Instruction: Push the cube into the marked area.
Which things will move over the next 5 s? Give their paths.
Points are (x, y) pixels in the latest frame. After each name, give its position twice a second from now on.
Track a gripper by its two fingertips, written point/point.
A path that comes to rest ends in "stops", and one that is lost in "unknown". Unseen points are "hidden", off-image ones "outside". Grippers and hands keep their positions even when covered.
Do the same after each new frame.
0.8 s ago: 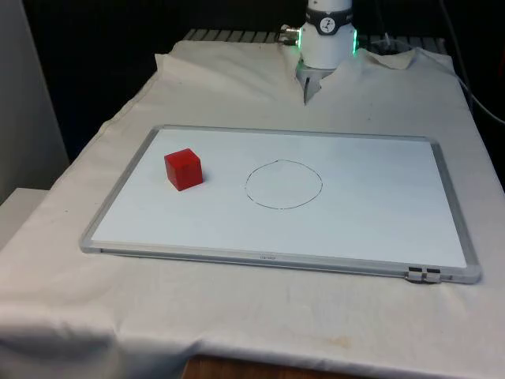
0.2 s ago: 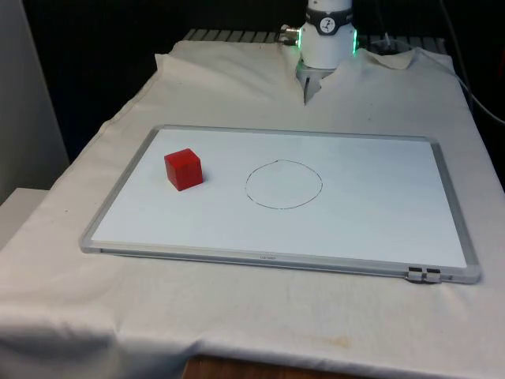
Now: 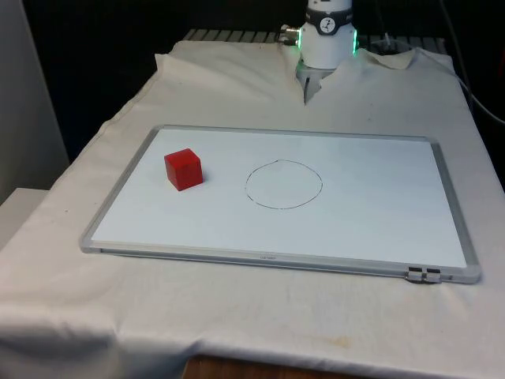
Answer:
red cube: (183, 169) (183, 169) (183, 169) (183, 169) (183, 169) (183, 169) (183, 169) (183, 169) (183, 169) (186, 169) (195, 169)
black robot gripper: outside outside (263, 49)/(268, 49) (229, 88)/(234, 88) (200, 114)/(206, 115) (174, 127)/(179, 127) (147, 139)/(152, 139) (121, 151)/(125, 152) (136, 159)/(141, 160) (153, 166)/(158, 166) (169, 170)/(173, 170)

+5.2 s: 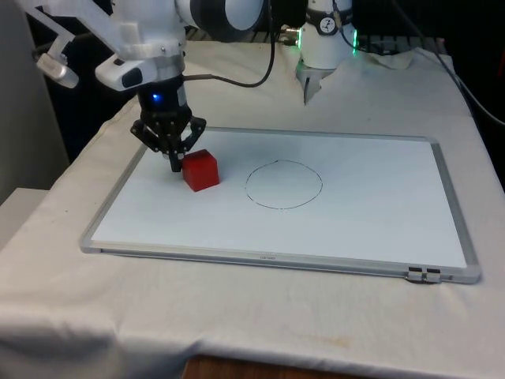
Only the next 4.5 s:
red cube: (200, 170) (211, 171) (219, 172) (232, 174) (242, 175) (257, 175) (272, 175) (287, 175) stops
black robot gripper: (174, 171)/(179, 171) (186, 172)/(191, 171) (194, 175)/(199, 174) (208, 178)/(213, 177) (219, 180)/(224, 178) (235, 177)/(239, 175) (250, 174)/(255, 172) (265, 171)/(270, 169) (258, 163)/(263, 161) (251, 155)/(256, 154)

